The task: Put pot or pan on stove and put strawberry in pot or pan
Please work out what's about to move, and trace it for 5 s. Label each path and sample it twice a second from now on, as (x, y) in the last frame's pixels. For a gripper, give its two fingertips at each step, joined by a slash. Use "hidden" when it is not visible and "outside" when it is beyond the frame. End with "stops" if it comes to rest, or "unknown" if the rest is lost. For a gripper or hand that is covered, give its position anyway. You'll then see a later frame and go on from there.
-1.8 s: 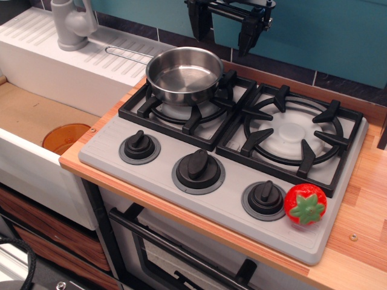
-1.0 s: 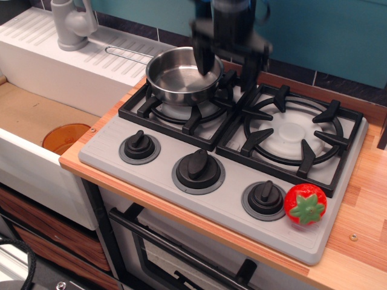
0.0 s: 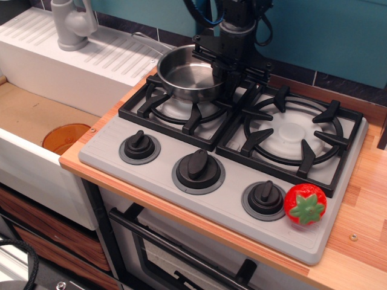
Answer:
small steel pot: (193, 73) (212, 76) (231, 81) (249, 93) (269, 101) (274, 106) (278, 110) stops
black robot gripper: (218, 84)/(229, 95) (239, 84)/(248, 99) (261, 92)/(271, 106) (281, 106)/(292, 118) (302, 117)/(314, 126) (302, 121)/(319, 129) (302, 124)/(325, 132) (293, 117)/(331, 130) (282, 101)/(334, 120) (275, 93)/(329, 113) (266, 120)/(322, 138)

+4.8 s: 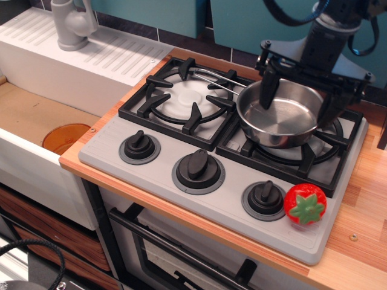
red toy strawberry: (305, 205) (305, 205) (305, 204) (305, 204) (307, 205) (313, 207) (316, 188) (318, 145) (301, 110) (296, 101) (299, 109)
black robot gripper: (265, 109)/(320, 127) (267, 138)/(325, 155) (269, 167)/(330, 182) (271, 195)/(335, 209) (278, 204)/(334, 221) (285, 211)/(332, 226) (287, 192)/(335, 209) (288, 150)/(337, 168) (274, 116)/(319, 132) (269, 97)/(315, 113) (270, 90)/(320, 107)

